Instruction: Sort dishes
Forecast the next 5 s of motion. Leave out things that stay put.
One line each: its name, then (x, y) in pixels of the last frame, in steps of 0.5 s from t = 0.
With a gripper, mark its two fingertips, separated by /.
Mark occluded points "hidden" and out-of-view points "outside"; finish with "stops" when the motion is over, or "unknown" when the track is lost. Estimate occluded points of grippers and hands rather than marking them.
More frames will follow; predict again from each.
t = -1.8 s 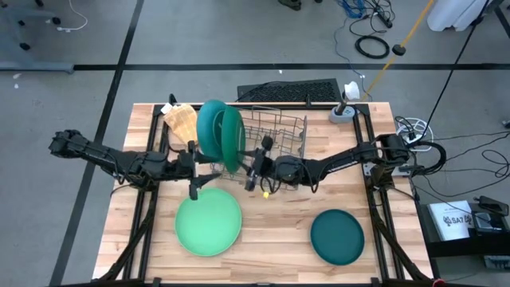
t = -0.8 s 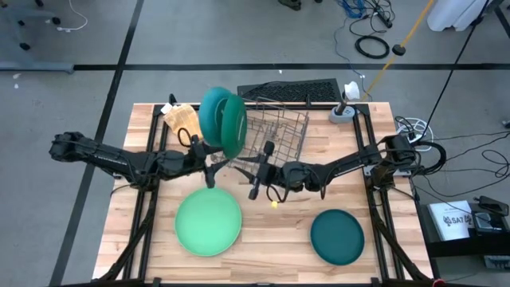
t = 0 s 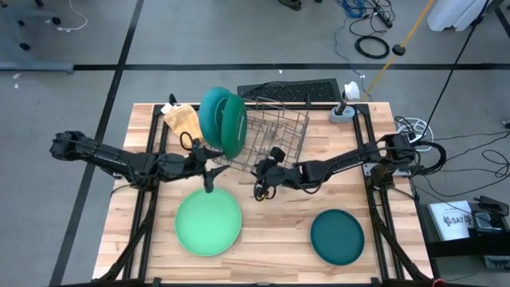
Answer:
light green plate: (208, 222) (208, 222) (208, 222) (208, 222) (208, 222) (208, 222) (208, 222) (208, 222) (208, 221) (212, 215) (226, 193)
wire dish rack: (260, 139) (263, 143) (271, 151) stops
teal plate: (217, 119) (222, 119) (235, 121) stops
robot's left gripper: (225, 154)/(229, 166) (225, 148)/(229, 160) (224, 142)/(230, 153) (225, 149)/(229, 161) (226, 156)/(230, 169) (226, 162)/(229, 176) (218, 195)/(216, 208) (203, 237)/(197, 249) (205, 248)/(200, 261) (208, 241)/(208, 245) (214, 226)/(214, 227)
robot's right gripper: (251, 172)/(254, 166) (252, 184)/(254, 178) (254, 191)/(256, 185) (260, 196)/(261, 190) (260, 188)/(262, 182) (253, 184)/(255, 178) (239, 199)/(239, 191) (243, 204)/(243, 197) (243, 208)/(243, 200) (245, 214)/(246, 207) (259, 212)/(260, 203)

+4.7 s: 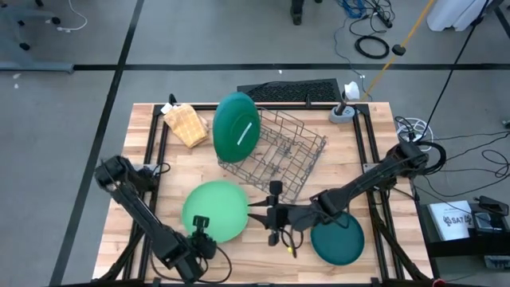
light green plate: (215, 211) (233, 181) (250, 150) (265, 125) (266, 126) (265, 127) (263, 129) stops
robot's left gripper: (211, 241)/(210, 242) (219, 204)/(219, 205) (246, 153)/(246, 153) (259, 141)/(259, 142) (260, 137)/(260, 137) (261, 141)/(261, 141) (258, 142)/(258, 143) (257, 141)/(258, 143) (258, 141)/(259, 143) (258, 139)/(259, 147) (255, 131)/(258, 141)
robot's right gripper: (248, 214)/(248, 206) (271, 202)/(273, 193) (281, 191)/(282, 183) (283, 181)/(286, 173) (284, 178)/(286, 170) (284, 179)/(285, 172) (284, 180)/(285, 173) (282, 181)/(283, 173) stops

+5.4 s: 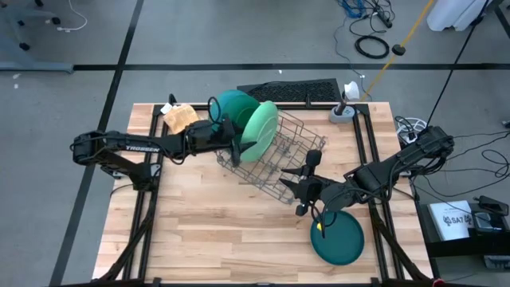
light green plate: (258, 131) (259, 128) (265, 128) (270, 128) (272, 127) (270, 126) (268, 125) (263, 122) stops
robot's left gripper: (253, 130)/(257, 143) (250, 128)/(254, 142) (246, 125)/(250, 138) (244, 124)/(251, 136) (250, 135)/(253, 142) (254, 147)/(254, 148) (254, 145)/(254, 145) (251, 145)/(251, 145) (248, 150)/(248, 150) (246, 148)/(247, 150) (244, 144)/(244, 148)

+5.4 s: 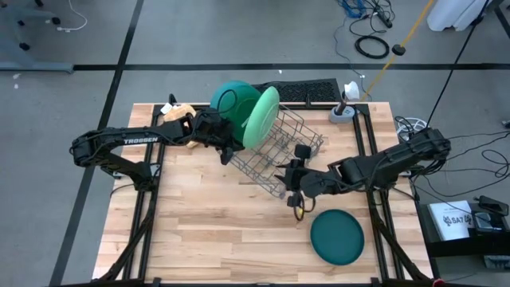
light green plate: (261, 118) (254, 119) (256, 124) (253, 126) (249, 128) (247, 128) (247, 128) (245, 126) stops
robot's left gripper: (244, 147)/(244, 148) (244, 149)/(244, 150) (245, 153)/(245, 154) (239, 146)/(239, 147) (230, 134)/(230, 135) (226, 129)/(226, 130) (227, 122)/(228, 123) (226, 119)/(227, 120) (214, 121)/(215, 122) (215, 126)/(219, 134) (227, 127)/(232, 135)
robot's right gripper: (275, 174)/(276, 167) (267, 136)/(270, 129) (261, 120)/(264, 114) (257, 126)/(260, 120) (257, 126)/(260, 120) (257, 126)/(260, 121) (258, 135)/(261, 129) (260, 140)/(262, 134) (265, 142)/(267, 136) stops

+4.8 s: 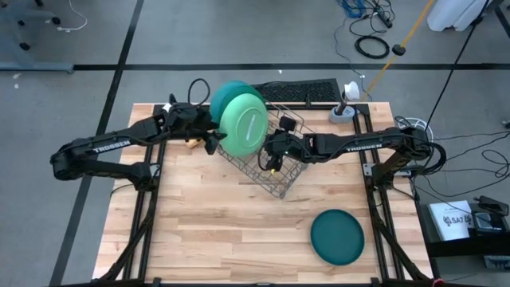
robot's left gripper: (221, 126)/(227, 135) (233, 130)/(236, 135) (237, 138)/(237, 140) (237, 139)/(236, 140) (236, 131)/(236, 132) (240, 130)/(240, 130) (241, 126)/(241, 128) (240, 123)/(239, 126) (240, 122)/(240, 126) (240, 120)/(239, 127) (238, 116)/(237, 124)

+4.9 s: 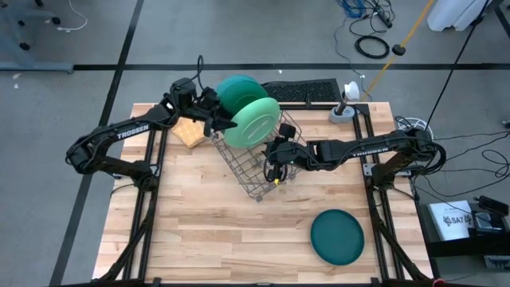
light green plate: (252, 123) (252, 122) (249, 120) (247, 118) (247, 118) (247, 118) (242, 123) (241, 126) stops
teal plate: (236, 104) (236, 104) (236, 105) (236, 105) (236, 105) (236, 105) (228, 111) (226, 115) stops
dark green plate: (241, 112) (241, 112) (241, 112) (241, 112) (241, 112) (241, 112) (234, 117) (233, 120) stops
robot's left gripper: (238, 118)/(237, 125) (237, 112)/(237, 119) (230, 105)/(231, 114) (226, 129)/(226, 140) (226, 146)/(223, 159) (224, 148)/(222, 159) (228, 161)/(227, 171) (250, 175)/(249, 185) (232, 165)/(231, 175) (223, 159)/(221, 169) (225, 166)/(222, 175)
robot's right gripper: (262, 150)/(264, 144) (262, 150)/(264, 144) (262, 150)/(264, 144) (254, 158)/(255, 151) (250, 167)/(251, 160) (250, 169)/(251, 162) (250, 169)/(251, 162) (250, 169)/(251, 162) (259, 181)/(260, 174) (266, 198)/(266, 190) (284, 188)/(284, 180)

